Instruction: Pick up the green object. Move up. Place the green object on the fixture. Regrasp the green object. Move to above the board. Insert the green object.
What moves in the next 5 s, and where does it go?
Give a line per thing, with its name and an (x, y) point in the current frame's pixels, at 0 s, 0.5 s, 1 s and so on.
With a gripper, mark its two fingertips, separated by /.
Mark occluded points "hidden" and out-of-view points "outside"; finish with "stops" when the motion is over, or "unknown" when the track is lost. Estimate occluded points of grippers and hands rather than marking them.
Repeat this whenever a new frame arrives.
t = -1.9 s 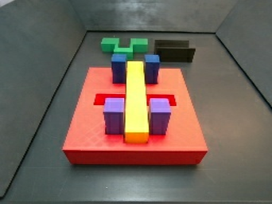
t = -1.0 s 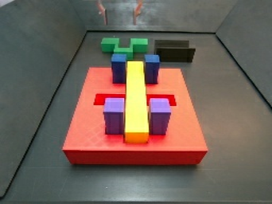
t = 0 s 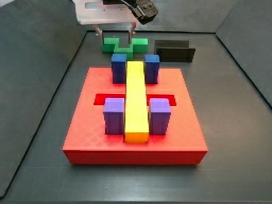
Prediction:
green arch-shaped block: (124, 48) (124, 48) (124, 48) (124, 48) (124, 48) (123, 48) (123, 49) (124, 49) (123, 48) (123, 39) (134, 23)
gripper: (129, 42)/(104, 44) (131, 44)/(106, 46) (136, 46)/(111, 47) (135, 48)/(111, 50) (136, 52)/(111, 52) (130, 52)/(115, 53) (129, 53)/(118, 53) (130, 54)/(119, 54) (128, 54)/(117, 54) (128, 39)/(116, 40) (141, 26)/(129, 27)

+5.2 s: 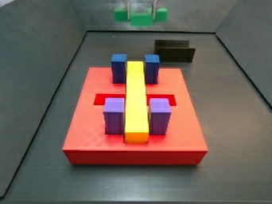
green arch-shaped block: (141, 16) (153, 1) (167, 5) (177, 14) (181, 23) (179, 28) (177, 34) (177, 40) (177, 42) stops
gripper: (148, 17)/(135, 18) outside outside (184, 7)/(170, 10) (191, 21)/(177, 23) (191, 25)/(178, 27) (186, 29)/(173, 29) (186, 37)/(174, 37) (194, 36)/(166, 37) (198, 14)/(168, 18) (201, 15)/(170, 19)

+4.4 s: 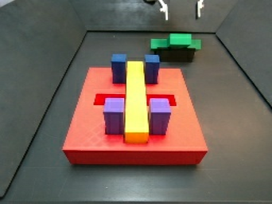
gripper: (197, 17)/(167, 20) (199, 14)/(168, 19) (206, 11)/(175, 14) (205, 6)/(176, 5) (201, 7)/(175, 6) (205, 7)/(177, 5) (206, 19)/(176, 17) (198, 32)/(170, 29) (196, 38)/(168, 35) (195, 40)/(168, 38) (192, 44)/(166, 41)

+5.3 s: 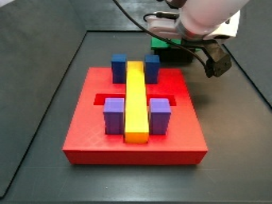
green arch-shaped block: (177, 42) (178, 42) (182, 32) (187, 22) (192, 3) hidden hidden hidden (133, 0) (134, 14) (135, 37)
gripper: (187, 43)/(170, 41) (185, 42)/(173, 41) (188, 42)/(175, 40) (189, 42)/(177, 40) (200, 0)/outside outside outside outside outside outside (140, 18)/(115, 19)

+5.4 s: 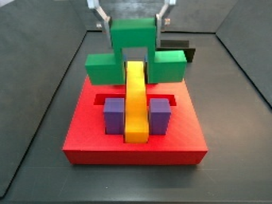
green arch-shaped block: (135, 55) (133, 61) (129, 67) (130, 70) (134, 74) (137, 77) (138, 80) stops
gripper: (145, 43)/(122, 44) (142, 49)/(119, 50) (140, 58)/(117, 59) (140, 58)/(118, 59) (149, 59)/(127, 60) (149, 65)/(127, 66) (149, 70)/(128, 70) stops

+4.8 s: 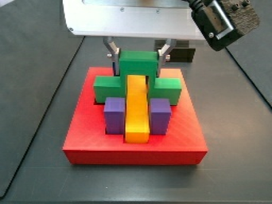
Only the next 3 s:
green arch-shaped block: (138, 81) (135, 82) (136, 81) (137, 82) (136, 82) (135, 86) (135, 94)
gripper: (148, 72)/(127, 71) (145, 73)/(124, 72) (146, 73)/(125, 72) (147, 73)/(126, 72) (146, 74)/(126, 74) (145, 75)/(125, 75) (144, 88)/(125, 88)

